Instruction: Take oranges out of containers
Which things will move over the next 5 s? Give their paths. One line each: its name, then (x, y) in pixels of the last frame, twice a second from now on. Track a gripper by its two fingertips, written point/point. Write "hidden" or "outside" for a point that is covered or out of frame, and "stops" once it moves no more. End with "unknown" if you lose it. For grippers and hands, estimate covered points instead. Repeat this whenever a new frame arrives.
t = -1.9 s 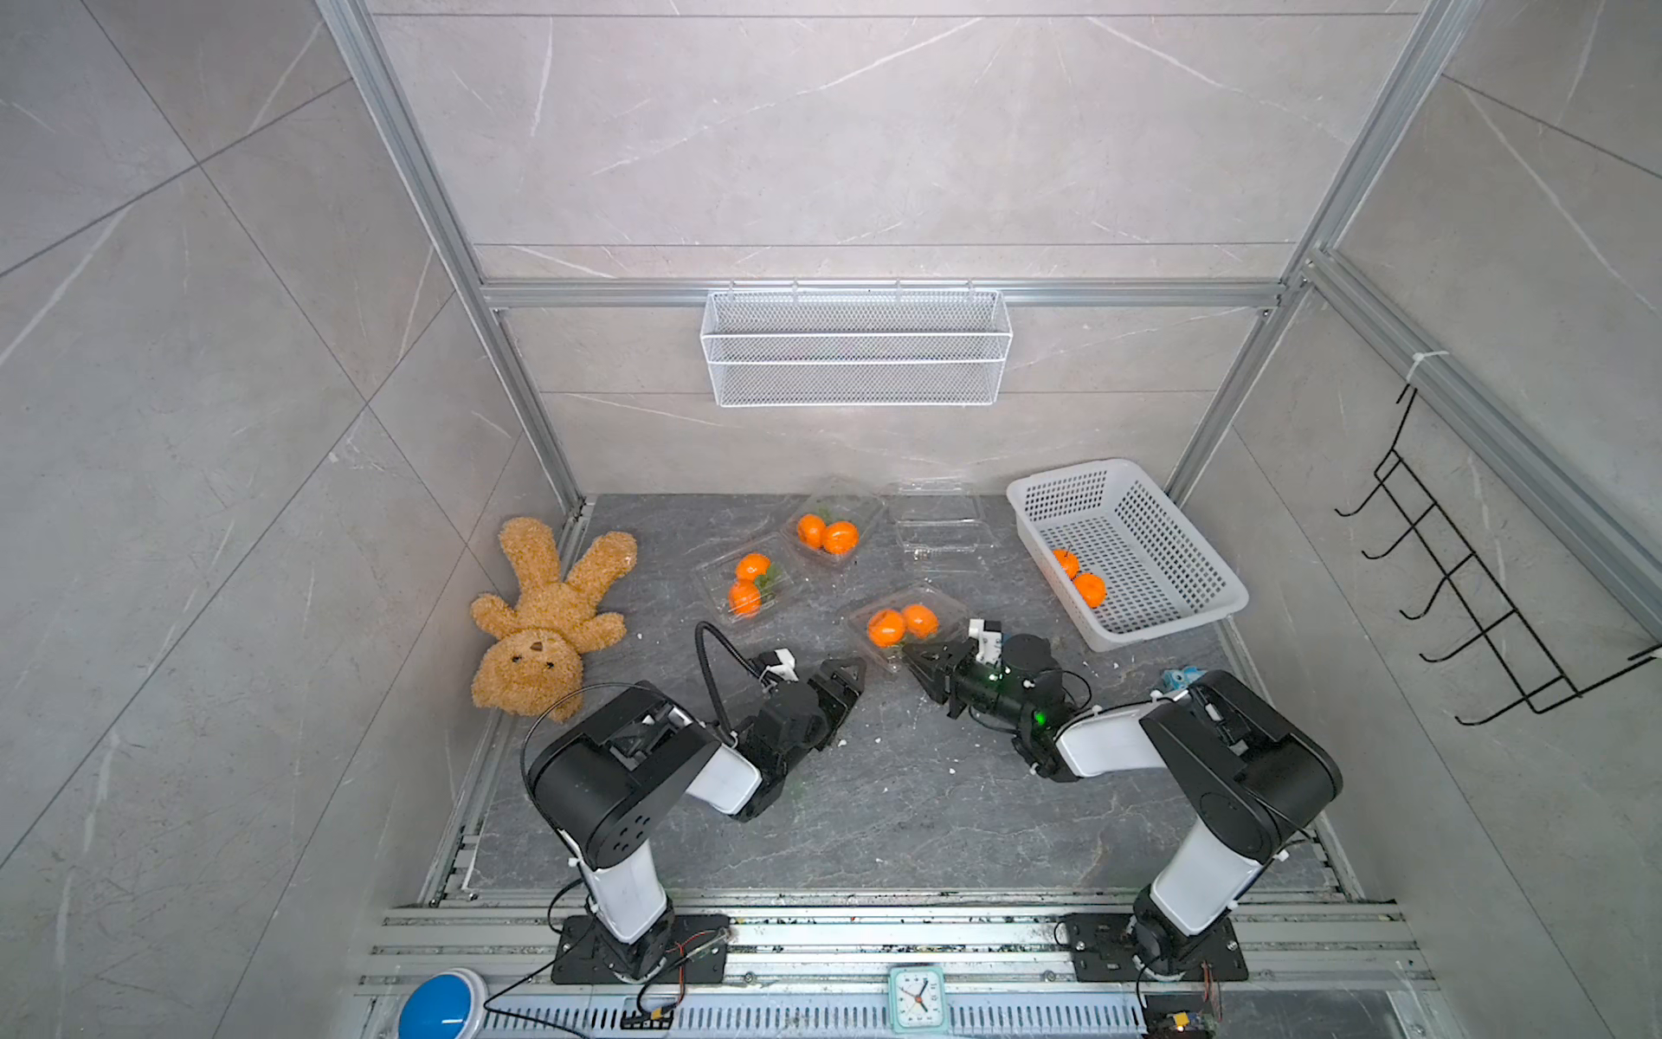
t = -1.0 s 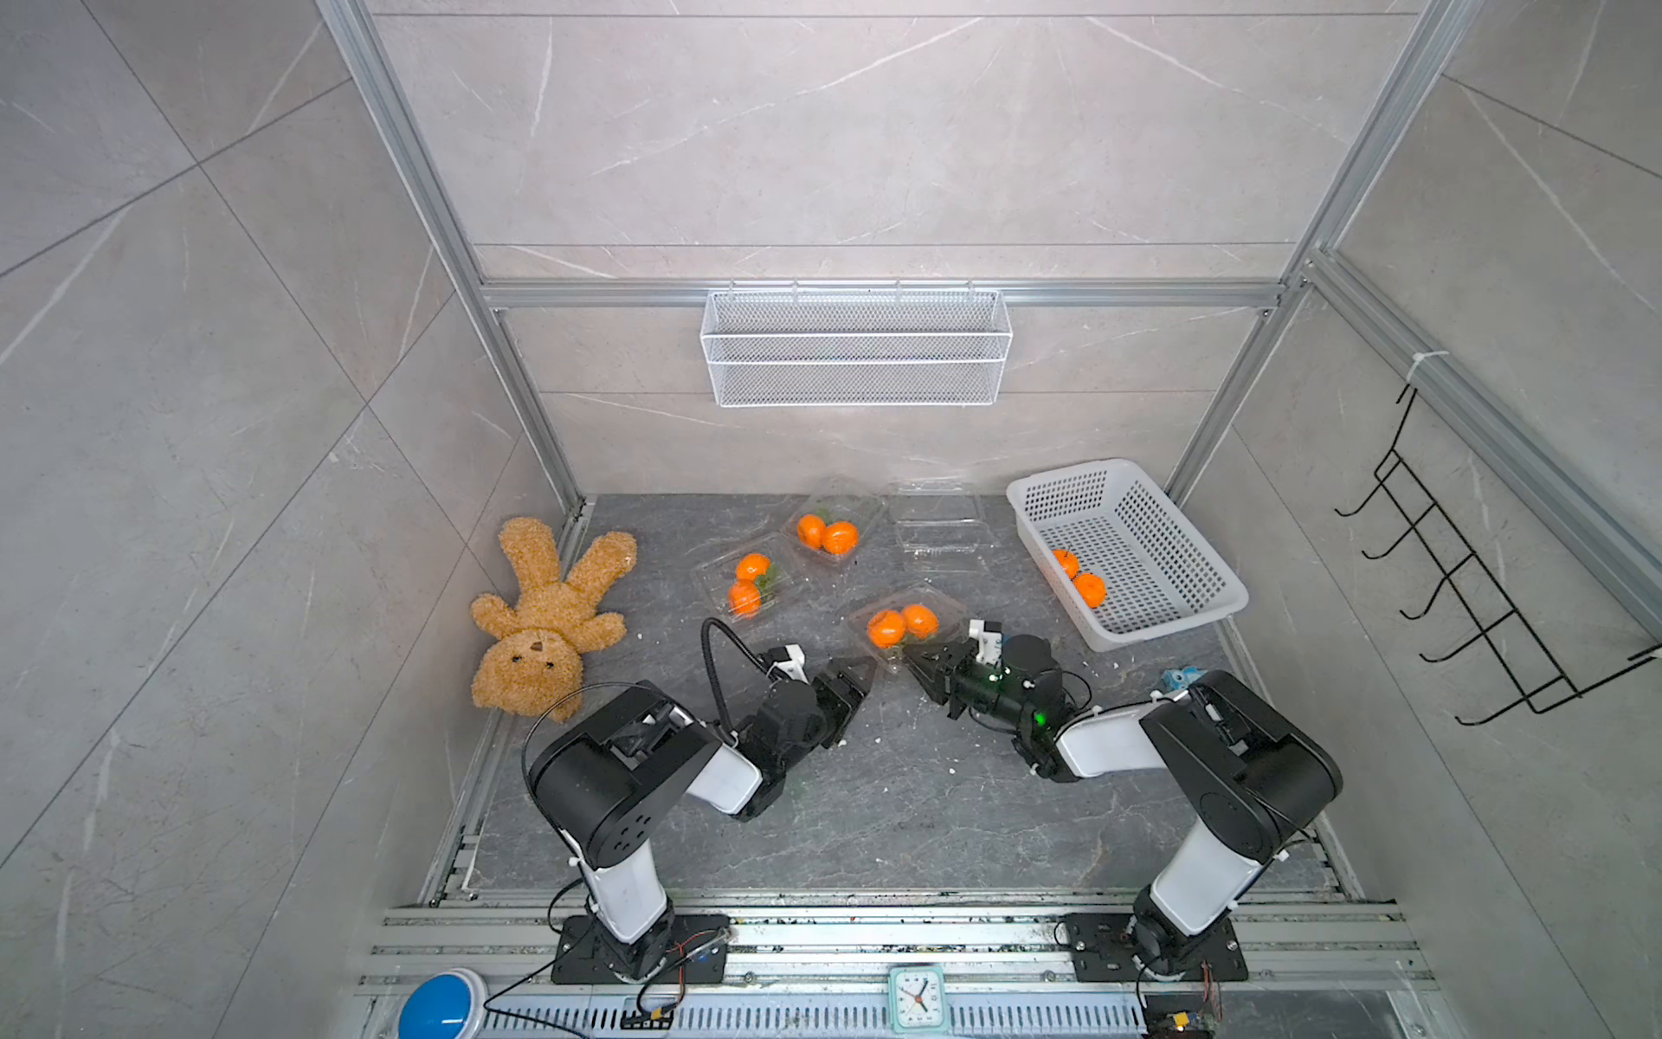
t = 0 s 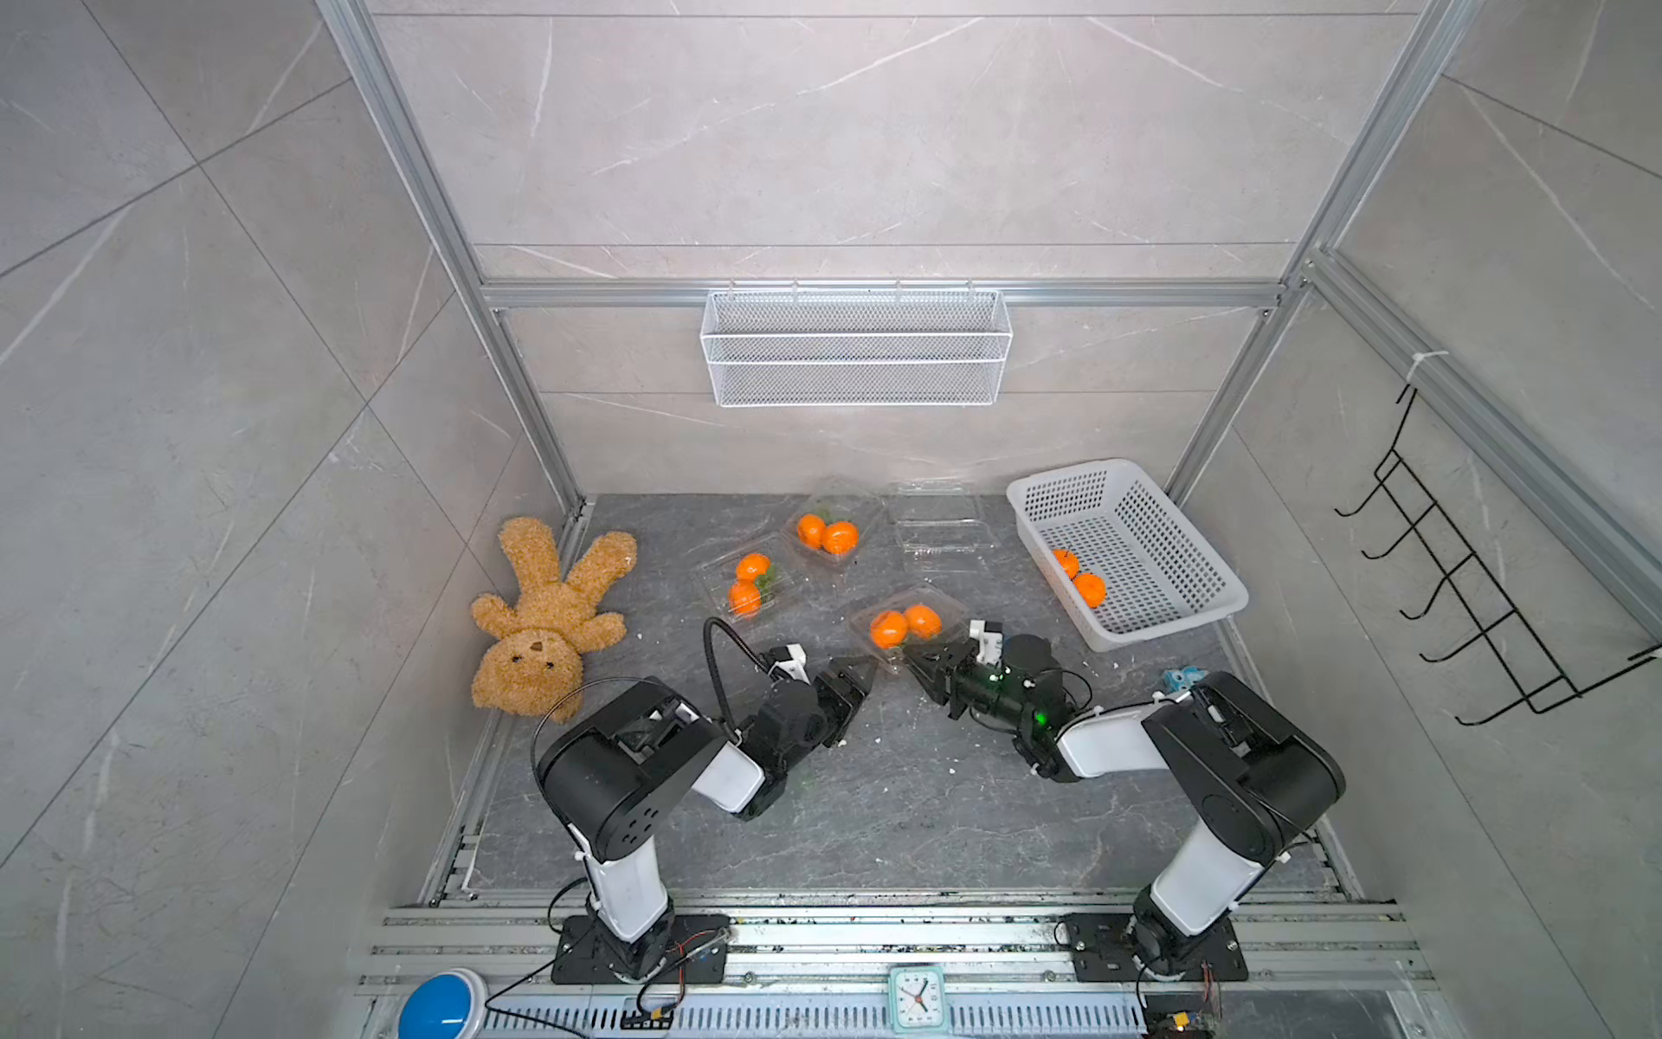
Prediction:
robot's left gripper: (856, 691)/(874, 660) (854, 692)/(872, 660) (857, 689)/(874, 657) (858, 692)/(875, 660) (858, 694)/(875, 661) (845, 697)/(861, 663) (800, 674)/(827, 634) (804, 685)/(838, 644) stops
robot's right gripper: (905, 649)/(905, 659) (905, 648)/(905, 658) (905, 648)/(905, 658) (903, 647)/(904, 657) (874, 648)/(876, 658) (865, 628)/(873, 650) (866, 591)/(901, 611) (884, 670)/(919, 665) (884, 662)/(914, 654) (867, 634)/(901, 624) (876, 670)/(906, 660)

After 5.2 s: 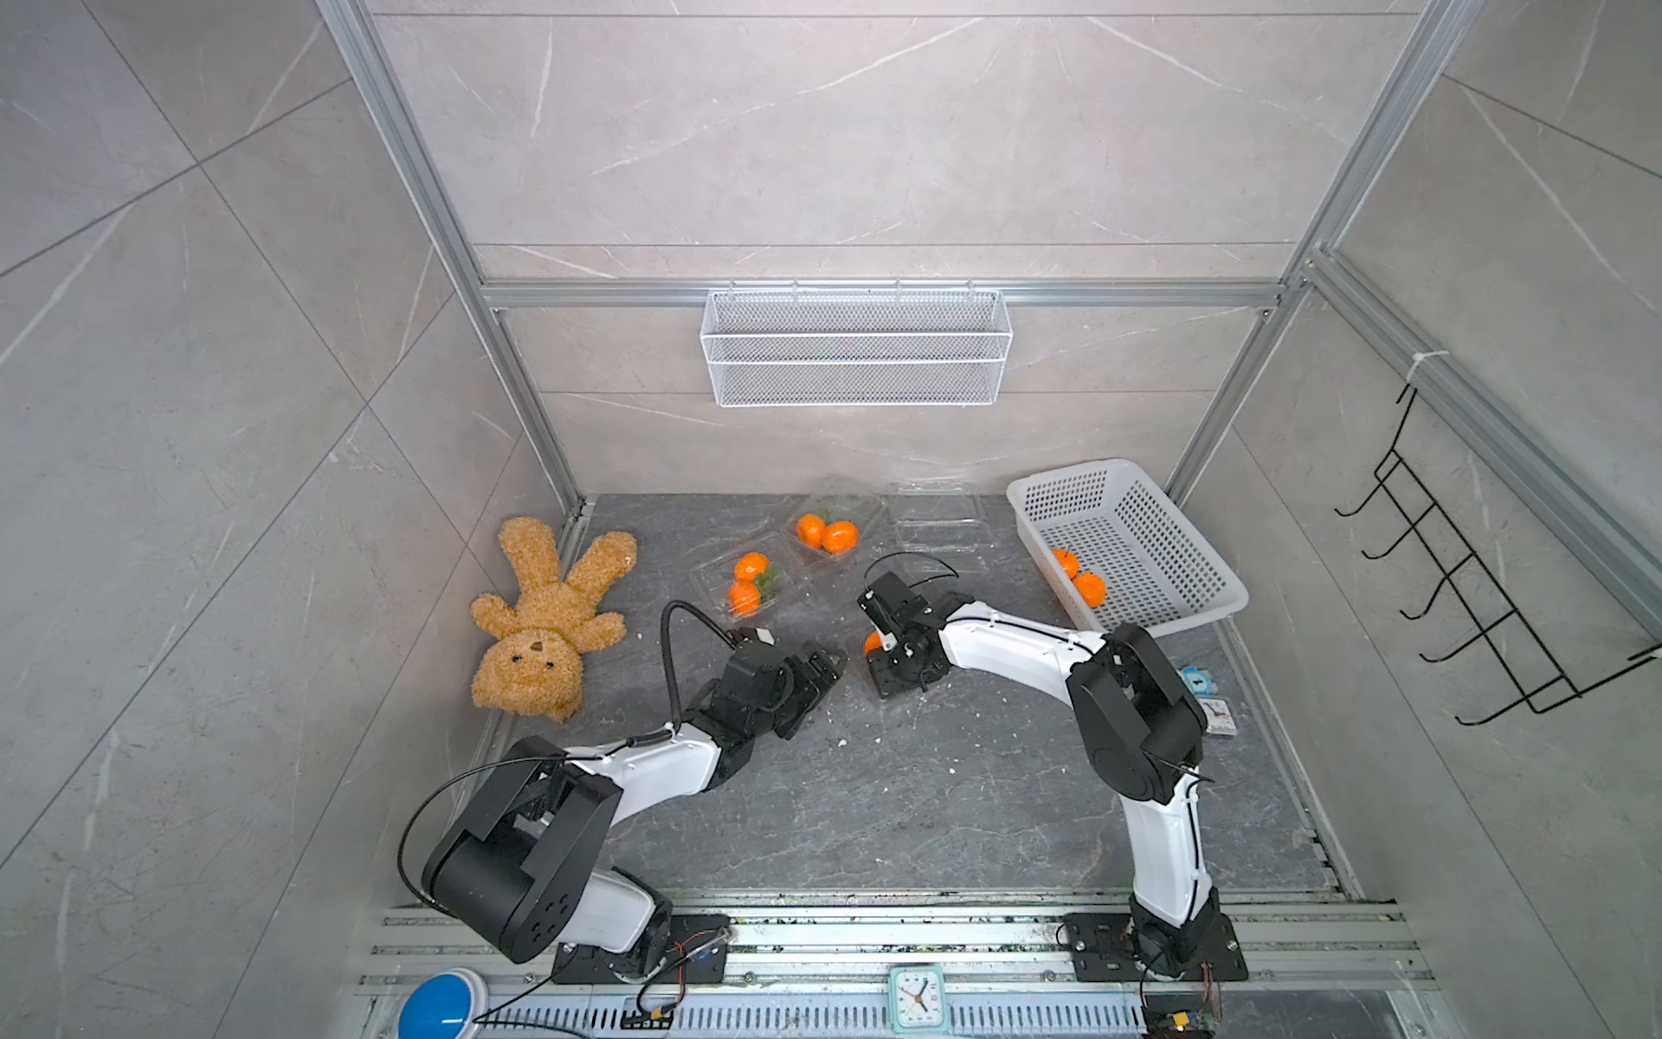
orange: (878, 644) (880, 647) (882, 641) (885, 629) (888, 616) (883, 572) (1001, 514) (1129, 495) (1093, 556) hidden (1098, 558)
robot's left gripper: (811, 696)/(844, 655) (814, 696)/(846, 656) (814, 700)/(847, 659) (816, 697)/(848, 657) (815, 697)/(848, 656) (829, 652)/(867, 616) (865, 577)/(909, 545) (943, 569)/(987, 539) (913, 579)/(957, 547) (817, 625)/(860, 587) (829, 651)/(869, 611)
robot's right gripper: (879, 683)/(909, 673) (891, 671)/(924, 660) (897, 674)/(919, 666) (907, 669)/(910, 668) (910, 653)/(912, 652) (905, 614)/(909, 614) (1027, 507)/(1030, 507) (1120, 536)/(1123, 537) (1093, 550)/(1126, 567) (957, 573)/(995, 577) (932, 644)/(949, 642)

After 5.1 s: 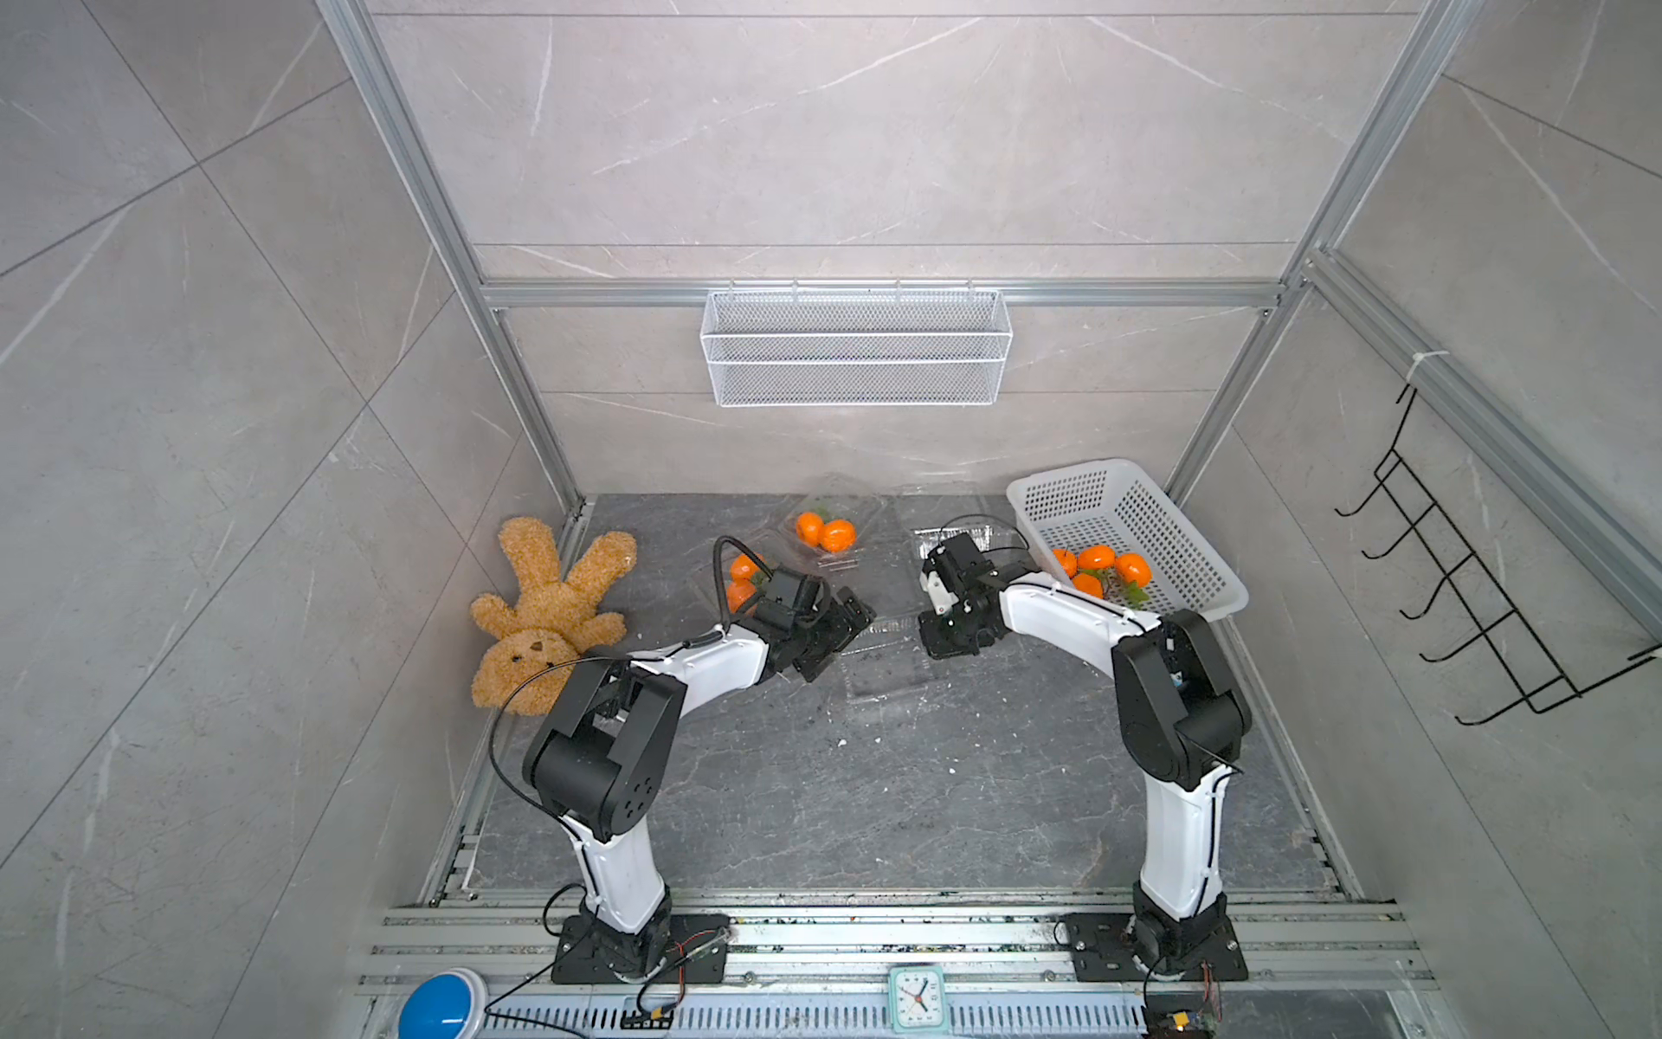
clear plastic clamshell container: (886, 665) (922, 616) (954, 587) (974, 587) (979, 636) (969, 548) stops
clear plastic clamshell container: (748, 584) (748, 584) (748, 584) (748, 584) (748, 584) (748, 584) (743, 584) (761, 631) (821, 655) stops
orange: (740, 597) (740, 597) hidden hidden (740, 597) (740, 597) (735, 597) (743, 639) (800, 662) (800, 668) (800, 678)
orange: (748, 566) (748, 566) (748, 566) (748, 566) (748, 566) (745, 566) (740, 566) (771, 616) (834, 642) stops
robot's left gripper: (834, 653)/(873, 614) (855, 645)/(895, 606) (880, 564)/(921, 525) (849, 594)/(889, 554) (691, 587)/(724, 536) (673, 604)/(702, 555) (697, 587)/(723, 540) (710, 610)/(738, 563) (762, 626)/(797, 584) (800, 594)/(839, 560) (828, 601)/(872, 571)
robot's right gripper: (929, 648)/(940, 646) (954, 618)/(958, 617) (1001, 586)/(1005, 585) (1015, 622)/(1038, 621) (895, 534)/(954, 530) (759, 565)/(807, 558) (750, 578)/(793, 574) (779, 650)/(827, 641) (835, 698)/(893, 693) (825, 663)/(880, 667) (848, 669)/(898, 683)

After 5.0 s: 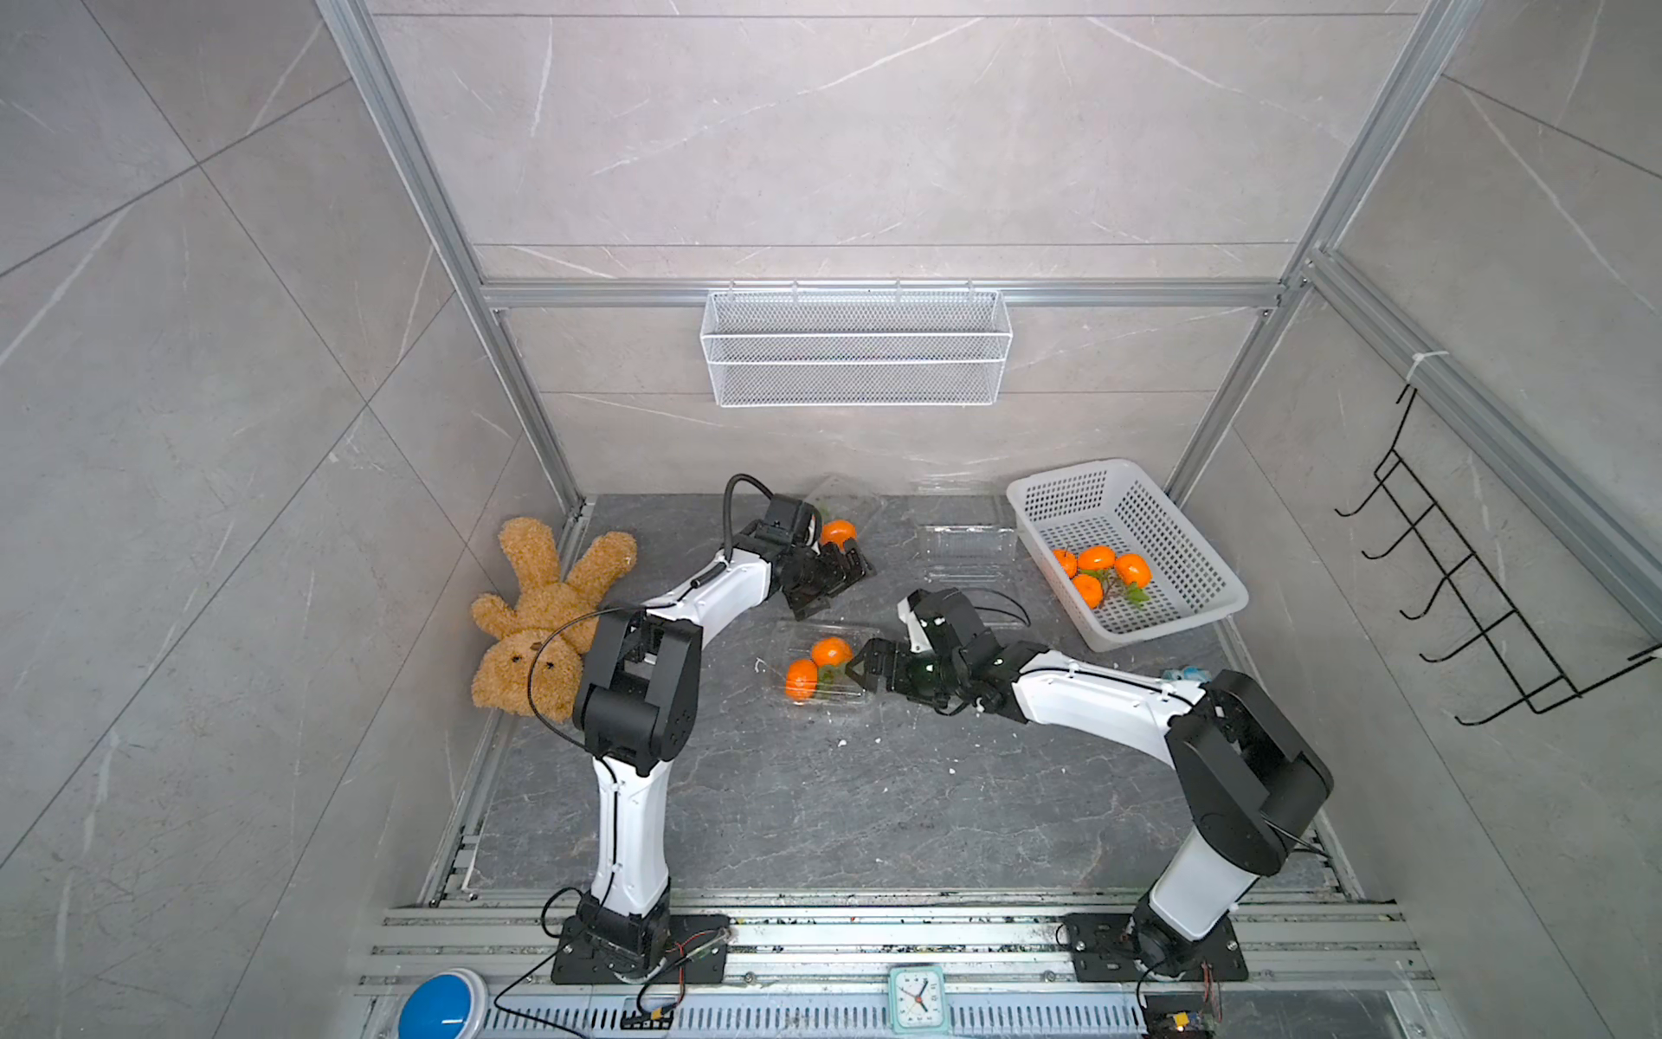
robot's left gripper: (828, 601)/(872, 571) (744, 625)/(788, 587) (770, 641)/(810, 604) (778, 644)/(817, 606) (779, 644)/(818, 606) (781, 644)/(820, 606) (783, 643)/(821, 606) (787, 644)/(824, 606) (790, 646)/(828, 608) (797, 639)/(834, 601) (797, 632)/(834, 595)
robot's right gripper: (848, 669)/(898, 683) (845, 643)/(885, 664) (840, 644)/(876, 667) (842, 642)/(874, 668) (847, 638)/(872, 666) (852, 638)/(876, 666) (856, 638)/(879, 666) (859, 641)/(880, 670) (857, 641)/(871, 669) (846, 650)/(857, 676) (834, 647)/(841, 671)

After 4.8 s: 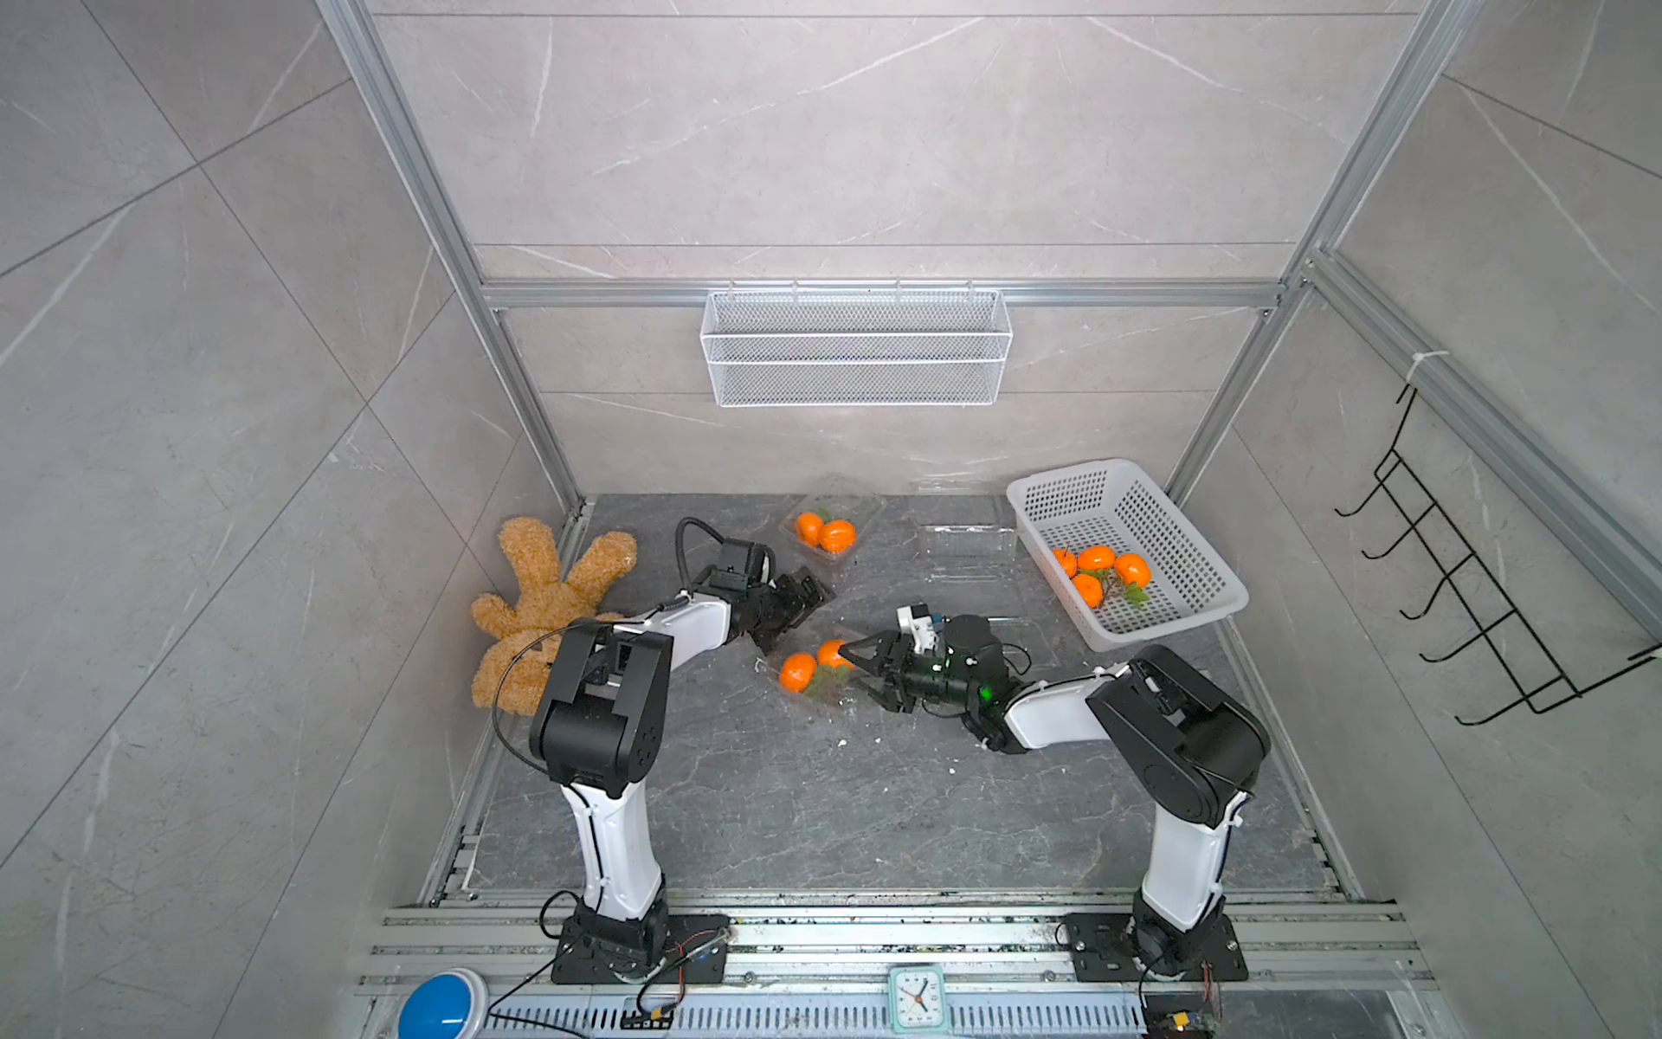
robot's left gripper: (799, 633)/(836, 596) (809, 633)/(846, 596) (801, 634)/(837, 595) (805, 641)/(837, 598) (810, 637)/(839, 593) (817, 636)/(842, 590) (824, 644)/(846, 597) (755, 615)/(773, 564) (740, 615)/(760, 564) (767, 644)/(794, 597) (789, 688)/(818, 642)
robot's right gripper: (839, 650)/(848, 676) (819, 648)/(824, 670) (818, 653)/(827, 675) (814, 635)/(821, 655) (819, 623)/(822, 643) (834, 621)/(834, 640) (839, 612)/(838, 631) (829, 622)/(835, 650) (826, 593)/(842, 622) (820, 631)/(859, 640) (823, 688)/(860, 685)

